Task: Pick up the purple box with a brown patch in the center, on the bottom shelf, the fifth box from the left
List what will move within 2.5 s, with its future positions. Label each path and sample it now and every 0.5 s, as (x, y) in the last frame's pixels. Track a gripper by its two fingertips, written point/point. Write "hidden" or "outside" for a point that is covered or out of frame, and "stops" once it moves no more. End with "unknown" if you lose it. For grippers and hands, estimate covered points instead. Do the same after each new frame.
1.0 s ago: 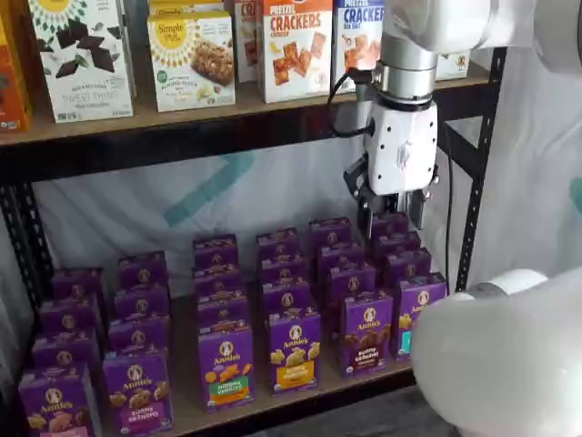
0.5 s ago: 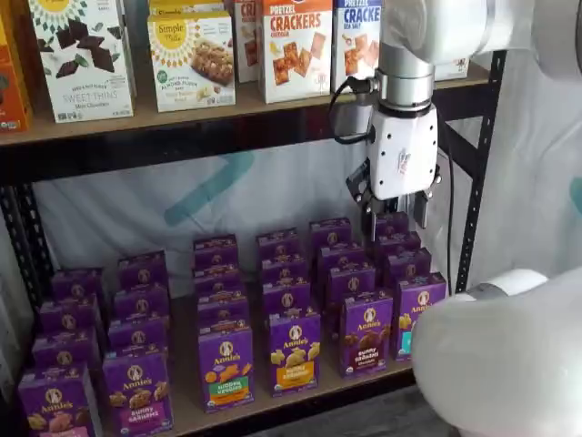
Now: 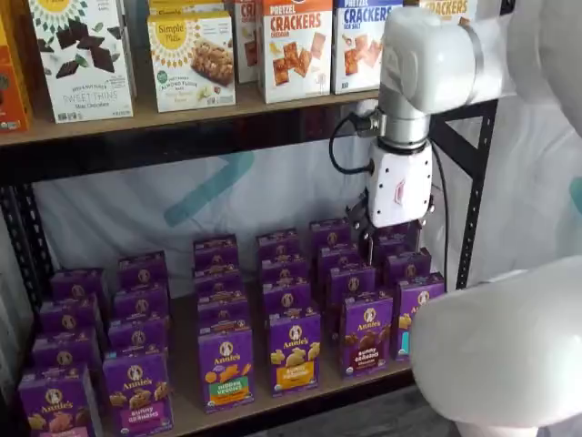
white gripper with black fingers: (368, 266)/(416, 254) (370, 293)/(412, 282) (369, 309)/(408, 298) (365, 322)/(403, 312) (359, 326)/(398, 317) (356, 324)/(395, 316)

